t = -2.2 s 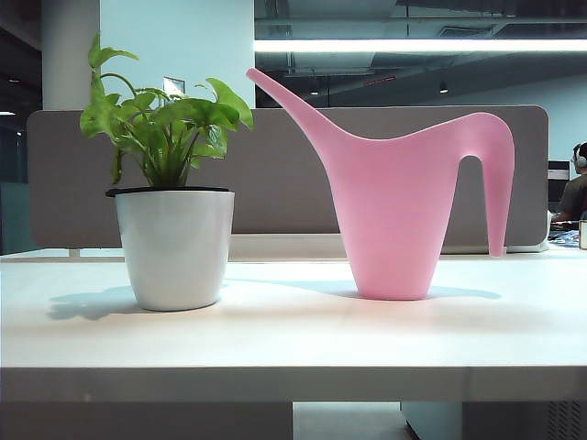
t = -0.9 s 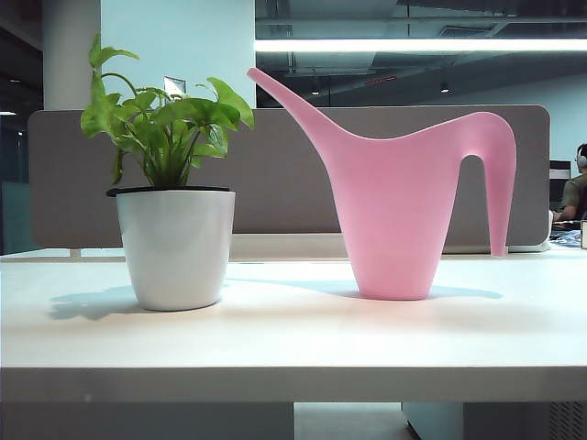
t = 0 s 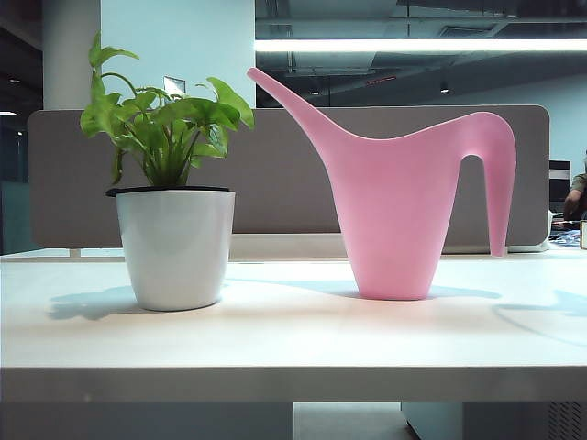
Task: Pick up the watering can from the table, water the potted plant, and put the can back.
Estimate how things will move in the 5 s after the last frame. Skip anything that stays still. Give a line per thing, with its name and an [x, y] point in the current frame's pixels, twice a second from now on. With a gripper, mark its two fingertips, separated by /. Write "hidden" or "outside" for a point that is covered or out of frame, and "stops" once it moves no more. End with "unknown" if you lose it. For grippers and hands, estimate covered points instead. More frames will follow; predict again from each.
pink watering can: [399, 191] [399, 191] [399, 191] [391, 189] [390, 189] [390, 189] [390, 189] [387, 188] [387, 173] [394, 113] [403, 68]
robot's right gripper: [570, 5]/[572, 5] [567, 143]/[570, 143] [501, 211]/[535, 213] [458, 186]/[498, 189] [480, 189]/[521, 192] [472, 185]/[510, 187] [452, 179]/[486, 181] [458, 183]/[478, 185] [461, 164]/[479, 163] [458, 86]/[475, 83] [461, 27]/[476, 19]

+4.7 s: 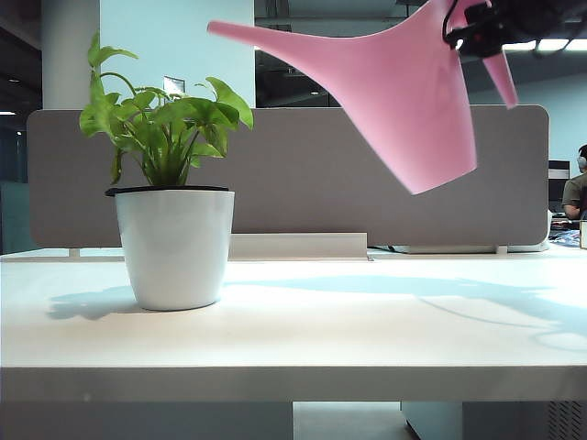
pink watering can: [397, 82] [407, 60] [417, 45] [417, 31] [405, 18] [400, 18] [403, 21] [408, 23] [394, 47] [404, 100] [418, 151]
robot's right gripper: [461, 52]/[477, 47] [459, 10]/[474, 2] outside outside outside outside outside outside outside [466, 84]/[485, 81] [504, 135]/[525, 134]

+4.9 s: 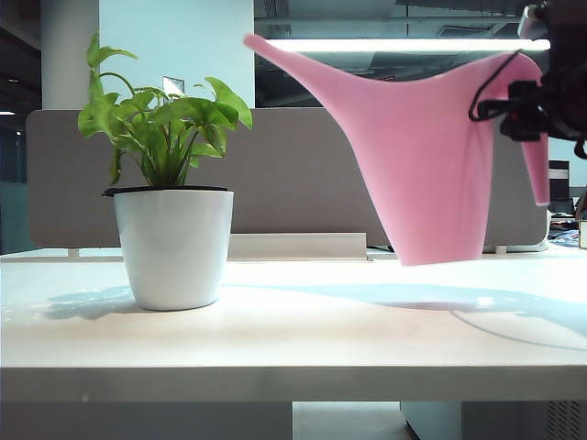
pink watering can: [419, 143] [413, 178] [407, 182] [401, 184] stops
robot's right gripper: [499, 124]/[520, 123] [490, 159]/[510, 160] [481, 175]/[500, 176] [468, 169]/[509, 172] [503, 154]/[534, 156] [558, 131]/[560, 131] outside outside [567, 146]/[569, 147] [568, 159]/[571, 159] [580, 197]/[582, 198]

